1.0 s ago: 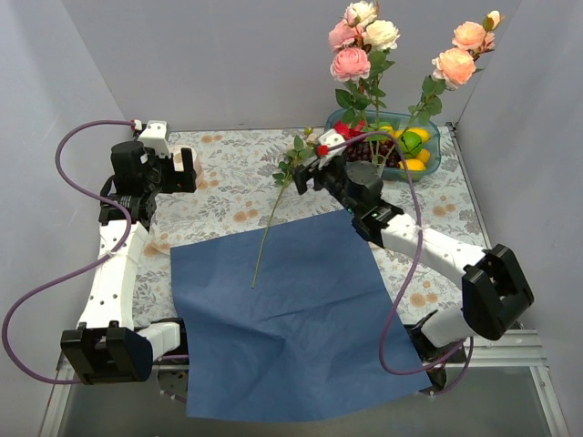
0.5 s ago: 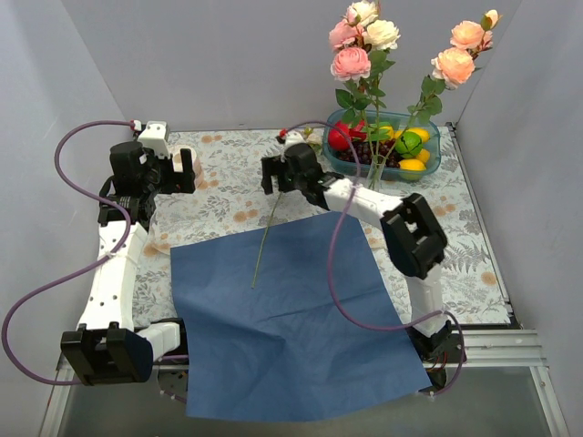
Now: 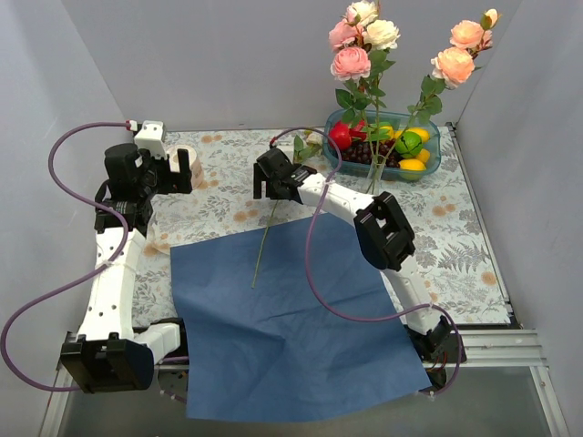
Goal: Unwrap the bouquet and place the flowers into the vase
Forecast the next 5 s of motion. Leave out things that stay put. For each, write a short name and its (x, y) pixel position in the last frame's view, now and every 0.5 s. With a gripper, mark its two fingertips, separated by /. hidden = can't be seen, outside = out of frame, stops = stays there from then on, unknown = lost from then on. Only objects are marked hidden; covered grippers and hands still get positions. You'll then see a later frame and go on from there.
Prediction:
cream rose stem with leaves: (287, 185) (287, 185) (287, 186) (306, 141) (324, 96) (372, 51) (399, 46) (413, 44) (411, 45) (408, 45) (404, 47)
robot's right gripper: (260, 194)/(286, 193) (266, 197)/(289, 199) (278, 197)/(279, 197) (270, 186)/(270, 186) (320, 127)/(320, 127) (369, 85)/(369, 85) (398, 62)/(398, 62) (398, 69)/(398, 69) (397, 73)/(397, 73) (398, 69)/(398, 69) (398, 65)/(398, 65)

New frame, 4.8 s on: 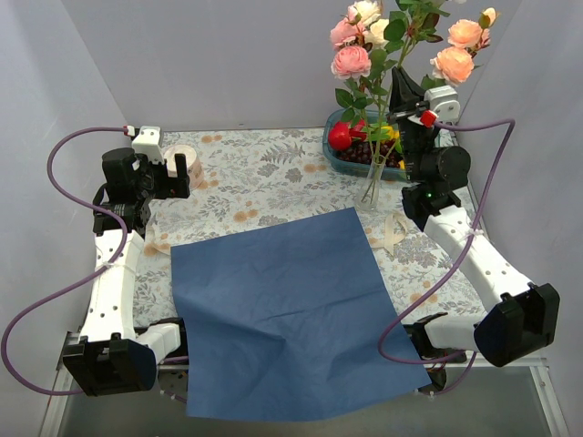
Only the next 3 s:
cream rose stem with leaves: (406, 46) (399, 48) (397, 58) (402, 79) (391, 117) (363, 135) (360, 130)
robot's right gripper: (398, 66)/(398, 66) (391, 60)/(391, 60) (389, 78)/(389, 78) (386, 121)/(386, 121) (362, 129)/(394, 125) (360, 152)/(395, 147) (354, 195)/(386, 191)

